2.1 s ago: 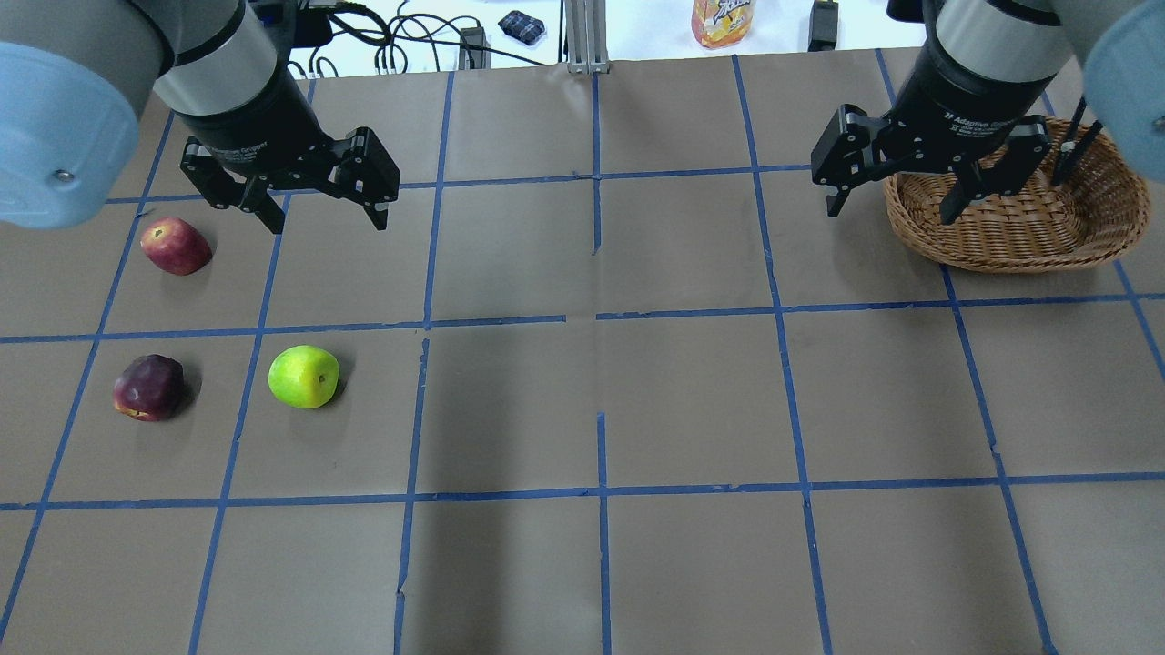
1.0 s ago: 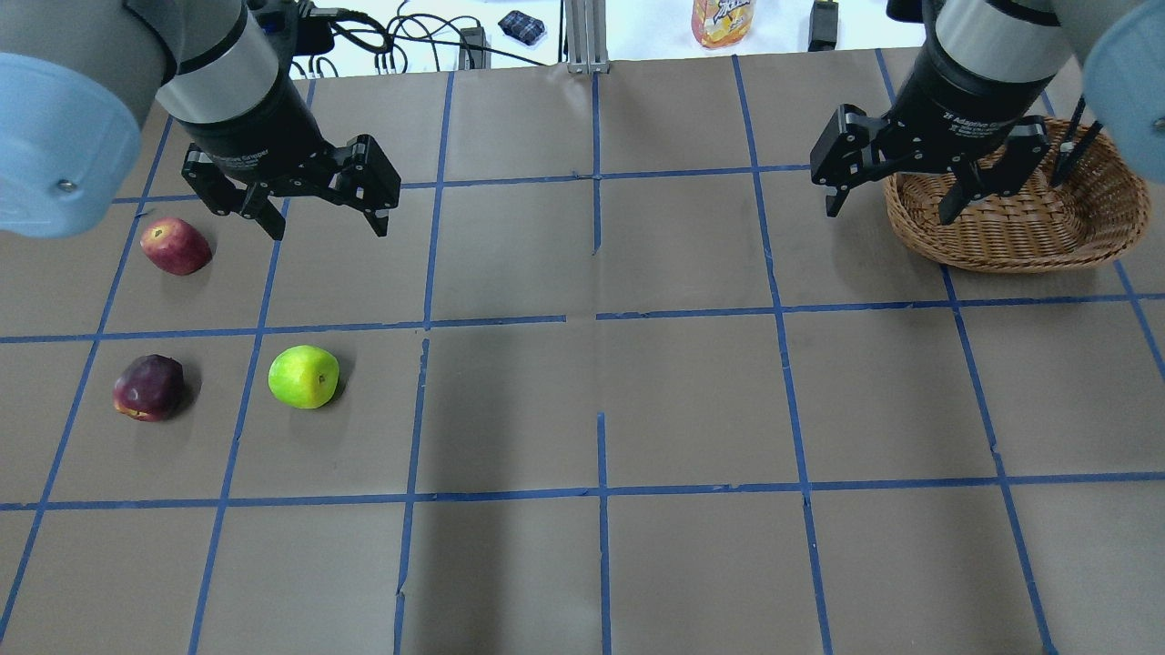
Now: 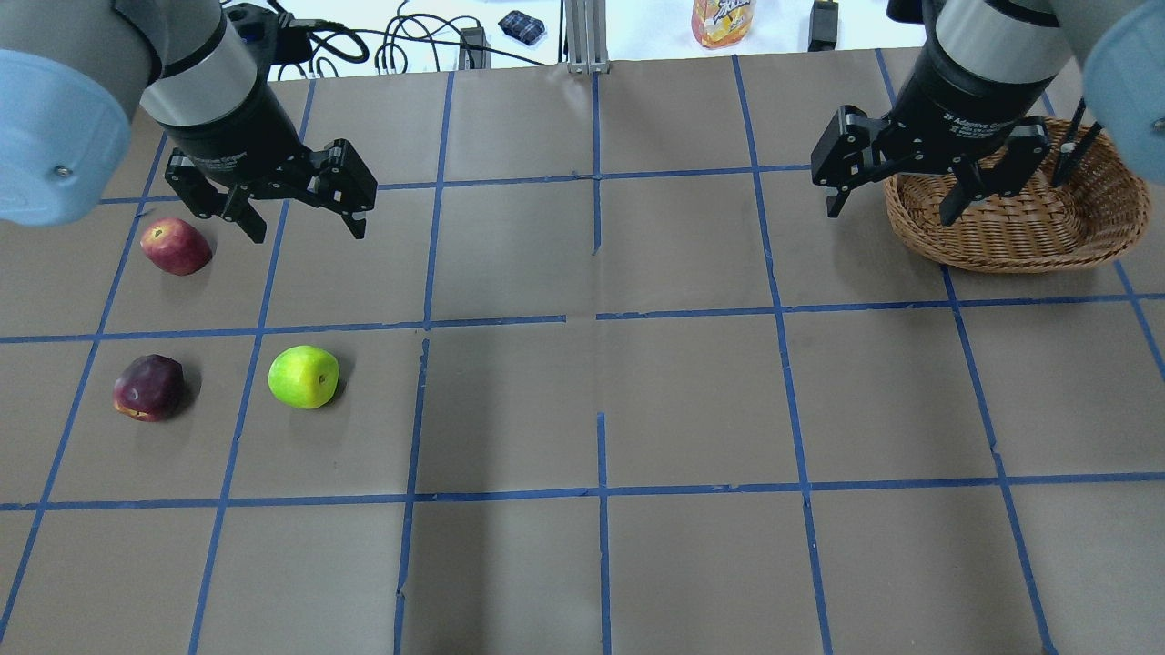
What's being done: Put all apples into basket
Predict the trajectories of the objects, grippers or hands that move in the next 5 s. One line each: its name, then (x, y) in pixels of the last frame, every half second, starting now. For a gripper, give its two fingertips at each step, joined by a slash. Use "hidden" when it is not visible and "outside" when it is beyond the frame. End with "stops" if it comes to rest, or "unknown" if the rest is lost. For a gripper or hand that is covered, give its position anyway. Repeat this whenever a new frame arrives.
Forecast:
green apple: (304, 377) (304, 377) (304, 377) (303, 377) (305, 373) (351, 327) (480, 289) (586, 296) (597, 310) stops
robot's left gripper: (268, 237)/(359, 232) (244, 283)/(322, 279) (238, 334)/(302, 343) (262, 370)/(319, 381) (274, 376)/(324, 385) (316, 331)/(364, 330) (461, 289)/(510, 278) (569, 313)/(617, 301) (551, 297)/(616, 281) (430, 242)/(499, 225) (209, 251)/(279, 255)
robot's right gripper: (835, 209)/(938, 217) (834, 209)/(937, 217) (834, 211)/(937, 219) (833, 209)/(935, 217) (833, 208)/(936, 216) (834, 209)/(937, 216) (837, 209)/(939, 217) (838, 210)/(940, 218) (825, 242)/(921, 251) (773, 243)/(861, 253) (653, 260)/(730, 270)

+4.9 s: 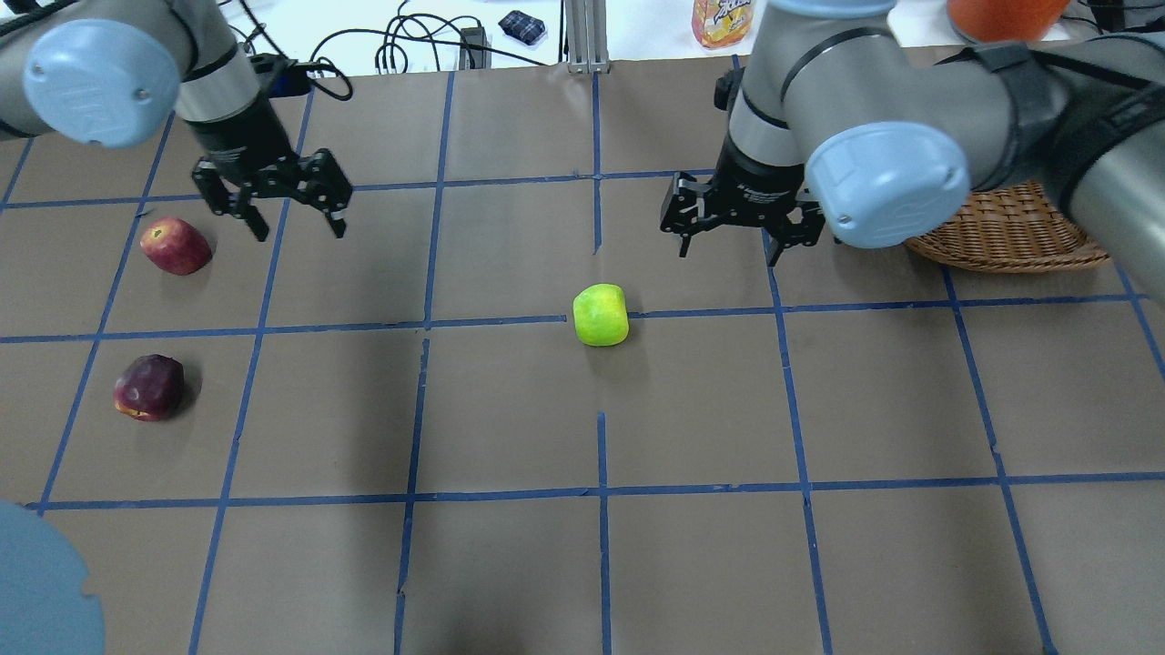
green apple: (601, 315) (601, 315) (601, 315) (601, 315) (612, 301) (763, 219) (967, 189) (1075, 190) (1088, 197) (1083, 209) (1088, 211)
dark purple-red apple: (151, 388) (151, 388) (151, 388) (151, 388) (177, 351) (307, 296) (482, 265) (571, 279) (586, 295) stops
robot's left gripper: (266, 239)/(337, 236) (112, 297)/(173, 312) (109, 369)/(165, 384) (127, 392)/(180, 407) (153, 360)/(199, 372) (276, 299)/(330, 297) (463, 263)/(519, 253) (558, 292)/(612, 286) (556, 298)/(619, 292) (477, 221)/(545, 208) (277, 180)/(344, 171)
robot's right gripper: (685, 252)/(765, 261) (597, 280)/(669, 287) (566, 305)/(632, 308) (567, 317)/(629, 319) (584, 304)/(633, 306) (719, 214)/(772, 220) (954, 176)/(1015, 174) (1052, 187)/(1111, 181) (1058, 197)/(1114, 190) (1047, 199)/(1121, 191) (986, 170)/(1063, 162)

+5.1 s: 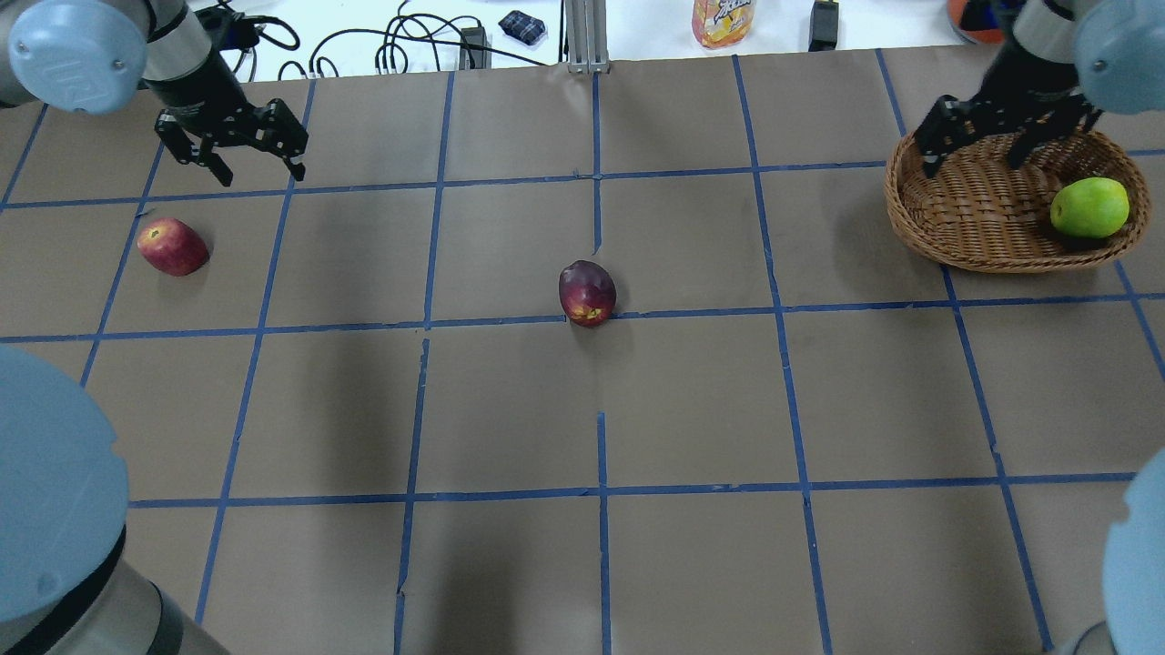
dark purple-red apple: (588, 293) (588, 293) (588, 293) (588, 293) (588, 293) (604, 278) (689, 222) (921, 155) (1014, 177) (1023, 195) (1019, 200)
red apple: (175, 246) (175, 246) (175, 246) (170, 247) (166, 247) (176, 245) (216, 233) (329, 215) (498, 245) (569, 293) (584, 315)
robot's left gripper: (234, 182)/(301, 176) (142, 198)/(207, 203) (129, 214)/(191, 220) (127, 215)/(184, 226) (130, 234)/(183, 243) (150, 238)/(195, 245) (194, 230)/(238, 234) (311, 212)/(363, 210) (475, 239)/(529, 231) (546, 301)/(597, 294) (561, 311)/(621, 296)
robot's right gripper: (933, 170)/(1011, 161) (715, 203)/(789, 196) (585, 259)/(654, 257) (563, 282)/(627, 278) (559, 295)/(621, 290) (565, 294)/(617, 289) (654, 215)/(712, 214) (894, 152)/(957, 153) (992, 172)/(1053, 171) (994, 188)/(1060, 189) (993, 171)/(1067, 171)

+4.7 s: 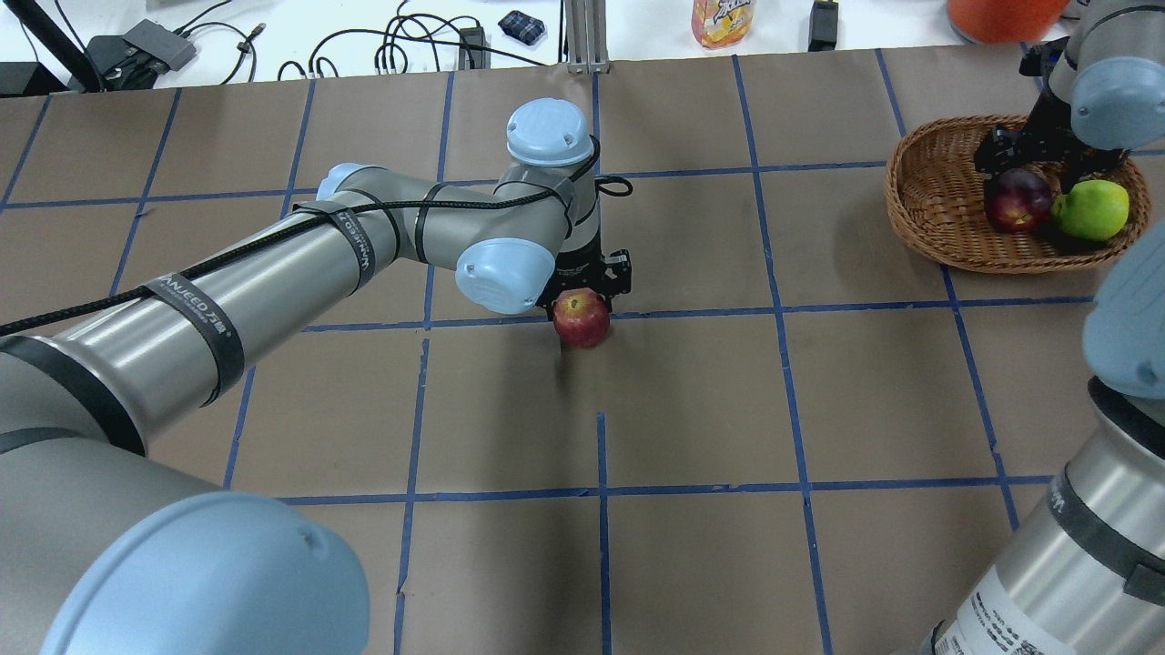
red apple: (581, 317) (586, 314) (590, 313) (590, 313) (590, 313) (590, 313) (648, 279) (730, 231) (811, 184) (896, 170) (982, 175)
robot's left gripper: (554, 314)/(606, 306) (559, 303)/(622, 286) (465, 255)/(534, 233) (354, 247)/(437, 236) (298, 252)/(389, 251) (277, 242)/(369, 242) (270, 233)/(363, 233) stops
robot's right gripper: (993, 184)/(1065, 185) (971, 151)/(1047, 152) (809, 152)/(886, 156) (640, 213)/(710, 226) (567, 282)/(631, 295) (558, 306)/(619, 318) (563, 309)/(614, 320) (600, 251)/(651, 267) (757, 174)/(815, 188) (891, 162)/(953, 164) (955, 173)/(1014, 172)

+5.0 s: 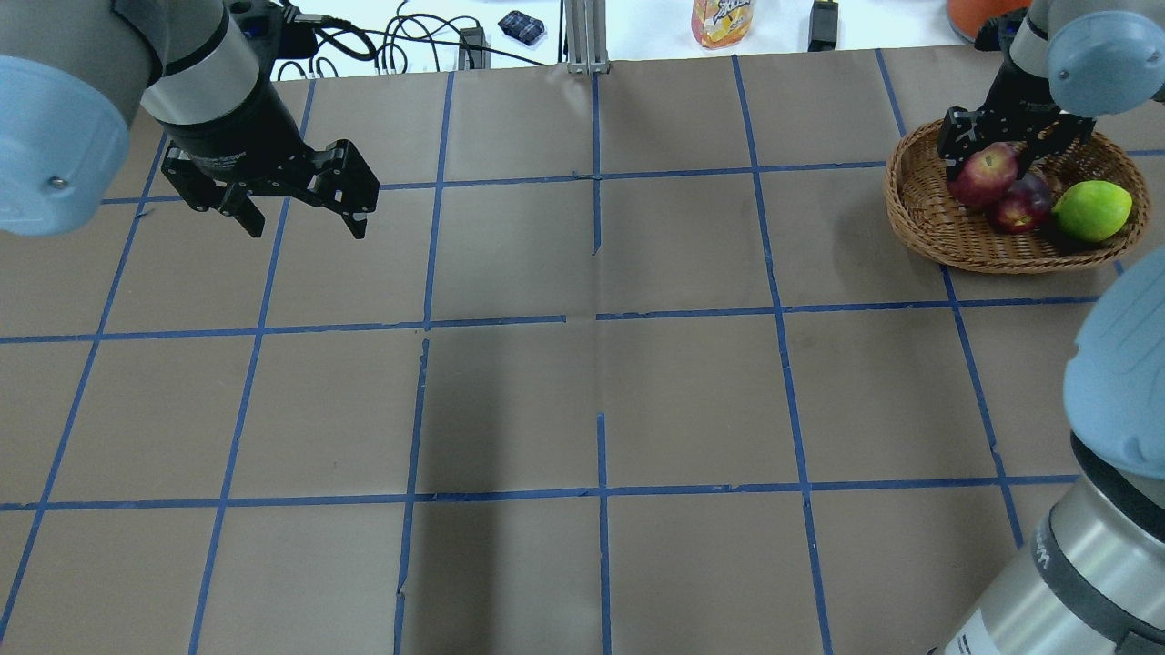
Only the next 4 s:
red apple: (983, 175) (972, 178) (961, 180) (956, 182) (956, 182) (956, 182) hidden hidden hidden
robot's right gripper: (955, 173)/(1014, 172) (945, 187)/(1011, 186) (951, 182)/(1025, 181) (908, 168)/(998, 165) (794, 210)/(893, 204) (806, 245)/(909, 239) (842, 253)/(945, 251) (839, 252)/(945, 256) (843, 253)/(951, 260)

